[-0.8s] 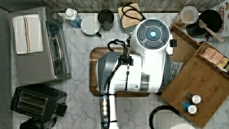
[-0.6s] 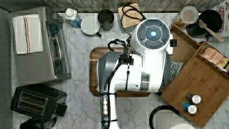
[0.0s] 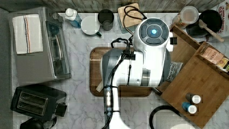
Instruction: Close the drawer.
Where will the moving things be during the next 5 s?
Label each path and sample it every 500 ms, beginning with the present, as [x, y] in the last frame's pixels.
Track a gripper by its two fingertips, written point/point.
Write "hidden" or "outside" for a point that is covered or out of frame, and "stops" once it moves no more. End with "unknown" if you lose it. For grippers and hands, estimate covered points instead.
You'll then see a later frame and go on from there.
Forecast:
wooden drawer: [169, 60] [169, 60] [169, 60] [169, 60] [169, 60] [169, 60] [169, 60] [172, 63] [181, 70] [188, 76] [191, 79]
gripper: [142, 50]/[140, 48] [141, 46]/[139, 44] [139, 42]/[137, 40] [140, 42]/[138, 40] [143, 41]/[141, 39] [144, 40]/[141, 38] [143, 42]/[141, 41] [152, 39]/[149, 38] [162, 46]/[159, 45] [176, 56]/[174, 55] [178, 58]/[176, 56]

